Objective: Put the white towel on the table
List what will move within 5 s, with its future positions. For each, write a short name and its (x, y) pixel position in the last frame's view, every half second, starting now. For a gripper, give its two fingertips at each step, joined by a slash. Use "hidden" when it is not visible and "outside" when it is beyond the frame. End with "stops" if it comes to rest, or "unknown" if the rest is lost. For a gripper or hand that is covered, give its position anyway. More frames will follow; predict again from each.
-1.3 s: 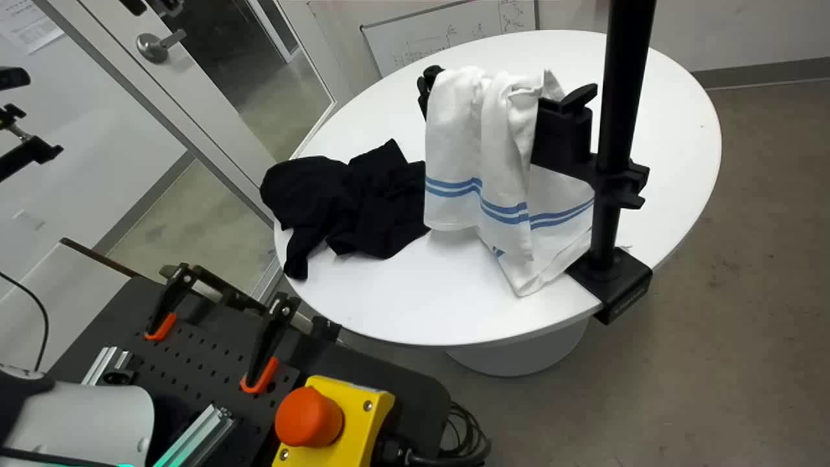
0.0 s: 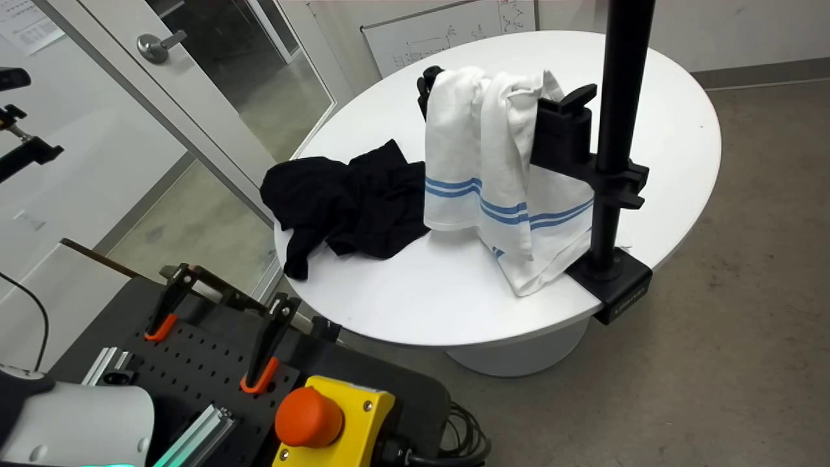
white towel with blue stripes: (503, 178) (503, 178) (503, 178) (503, 177) (500, 176) (497, 175) (490, 163) (468, 123) (446, 83) (386, 42) (331, 45)
black robot gripper: outside (415, 17)/(423, 4) (445, 40)/(451, 25) (475, 64)/(478, 47) (470, 69)/(476, 55) (465, 73)/(475, 64) (462, 77)/(473, 70) outside outside outside outside

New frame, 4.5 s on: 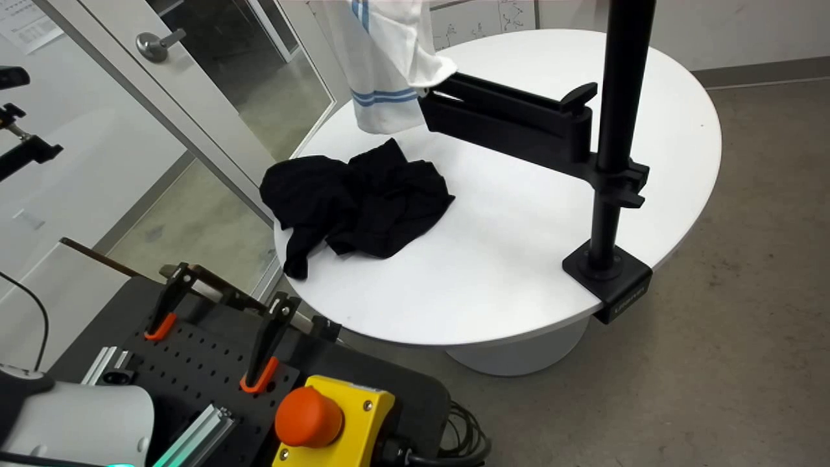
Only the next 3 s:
white towel with blue stripes: (381, 39) (331, 45) (332, 45) (341, 72) (367, 96) (397, 143) (397, 143)

